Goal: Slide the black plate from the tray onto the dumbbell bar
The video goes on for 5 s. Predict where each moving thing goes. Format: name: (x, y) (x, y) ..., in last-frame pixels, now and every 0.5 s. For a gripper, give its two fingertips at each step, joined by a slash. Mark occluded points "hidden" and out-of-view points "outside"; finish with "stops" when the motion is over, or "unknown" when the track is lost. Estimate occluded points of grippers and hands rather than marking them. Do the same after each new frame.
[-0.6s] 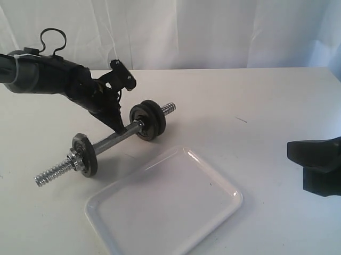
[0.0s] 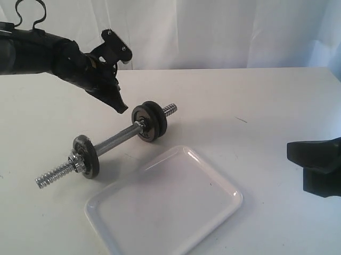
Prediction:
robot's left gripper: (119, 89)/(120, 90) (115, 86)/(116, 87) (109, 87)/(111, 88) (110, 93)/(111, 94) (58, 43)/(60, 44) outside outside outside outside outside outside
robot's right gripper: (287, 152)/(288, 152) (287, 152)/(288, 152) (287, 152)/(288, 152) (287, 152)/(288, 152) (292, 157)/(292, 157) (288, 162)/(288, 162) (335, 166)/(335, 166) outside outside stops

